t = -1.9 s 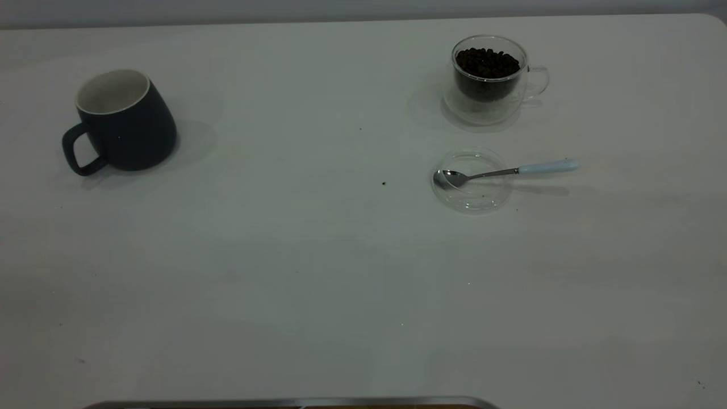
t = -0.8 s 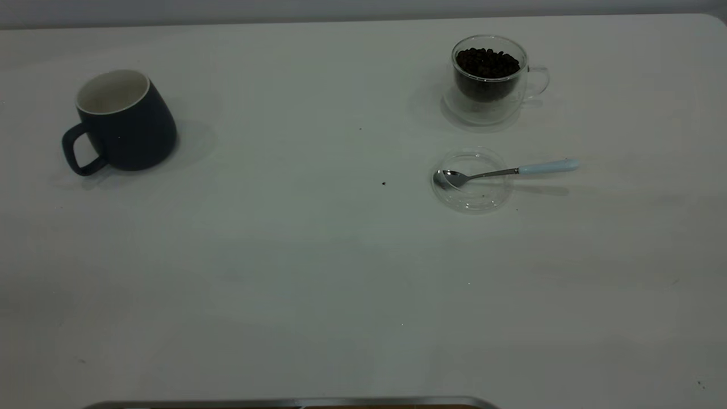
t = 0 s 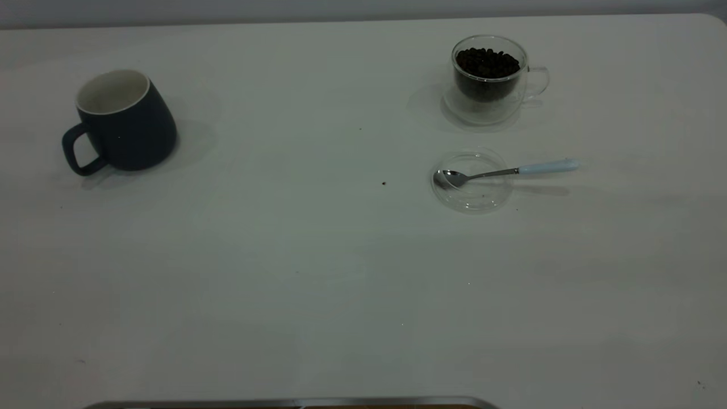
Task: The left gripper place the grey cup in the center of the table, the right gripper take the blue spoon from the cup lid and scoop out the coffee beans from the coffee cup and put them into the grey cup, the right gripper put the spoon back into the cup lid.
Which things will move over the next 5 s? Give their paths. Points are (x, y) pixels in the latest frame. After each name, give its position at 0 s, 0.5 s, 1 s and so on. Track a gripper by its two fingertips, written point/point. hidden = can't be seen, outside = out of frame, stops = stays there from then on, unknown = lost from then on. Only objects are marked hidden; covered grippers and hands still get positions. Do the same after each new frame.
dark grey mug: (124, 122) (124, 122) (124, 122) (124, 122) (127, 121) (148, 119) (260, 120) (296, 119) (309, 117) (317, 116) (317, 116)
robot's left gripper: outside outside outside (8, 44)/(4, 93) (51, 74)/(45, 118) (97, 75)/(92, 119) (215, 72)/(208, 118) (258, 14)/(265, 64) outside outside outside

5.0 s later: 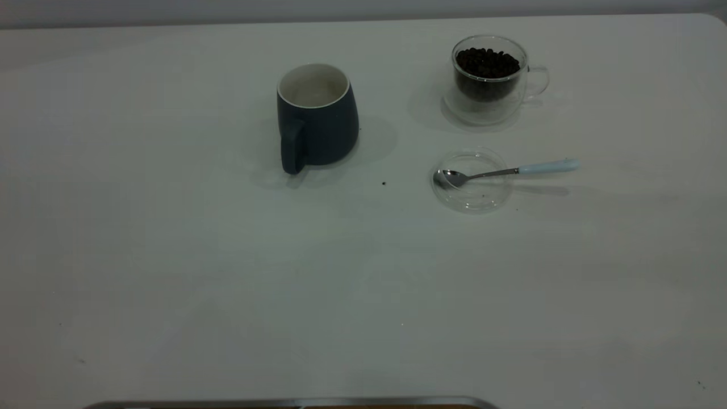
robot's right gripper: outside outside outside outside outside outside outside outside outside outside outside/(685, 26)

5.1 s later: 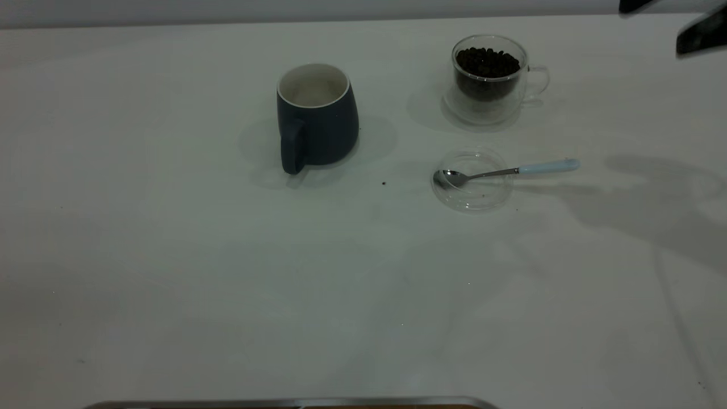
blue-handled spoon: (505, 173) (505, 173) (505, 173) (505, 173) (505, 173) (505, 172) (503, 170) (501, 168) (500, 166) (505, 151) (520, 107)
clear glass lid: (471, 182) (471, 182) (471, 182) (471, 182) (471, 182) (470, 181) (469, 180) (467, 180) (466, 180) (459, 180) (456, 180)
robot's right gripper: (625, 7)/(679, 47) (589, 96)/(630, 134) (576, 129)/(607, 165) (551, 146)/(574, 180) (530, 140)/(551, 172) (530, 141)/(549, 172) (531, 144)/(551, 176) (531, 147)/(551, 182) (531, 142)/(544, 166) (535, 157)/(539, 163) (568, 69)/(572, 75)

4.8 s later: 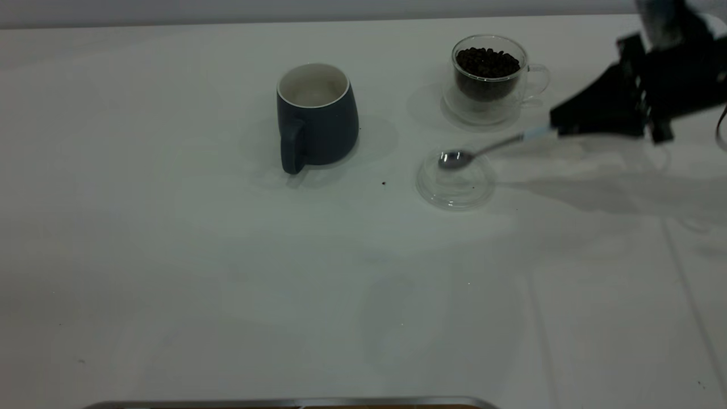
blue-handled spoon: (508, 142) (539, 53) (556, 15) (551, 49) (539, 53) (534, 51) (539, 39) (542, 33) (524, 15) (447, 22) (383, 58)
robot's right gripper: (555, 122)/(558, 127) (585, 7)/(588, 13) outside/(606, 4) (582, 37)/(586, 43) (577, 35)/(581, 41) (567, 41)/(570, 48) (584, 34)/(586, 41) (588, 31)/(589, 39) (577, 9)/(578, 18) (491, 13)/(492, 21) (418, 47)/(421, 55)

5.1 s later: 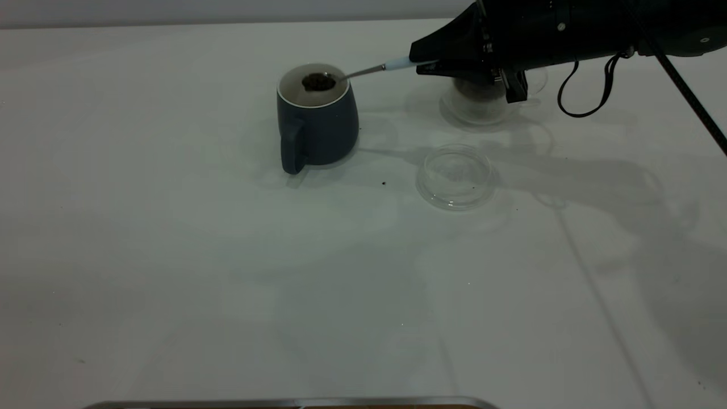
blue-handled spoon: (373, 70) (374, 59) (373, 2) (475, 83) (499, 173) (494, 175) (495, 170) (493, 170) (487, 167) (488, 170) (487, 175)
robot's right gripper: (414, 56)/(418, 63) (413, 46)/(416, 48) outside (533, 60)/(537, 66) (541, 162)/(545, 169) (537, 168)/(540, 174) (537, 161)/(540, 167) (531, 162)/(535, 168) (521, 154)/(527, 161) (514, 145)/(535, 173) (522, 157)/(552, 188)

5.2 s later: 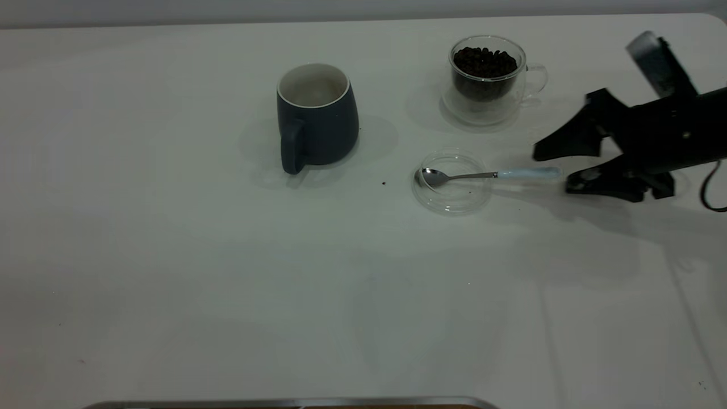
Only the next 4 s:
robot's right gripper: (536, 154)/(565, 186) (611, 109)/(632, 145) outside outside outside outside outside outside outside

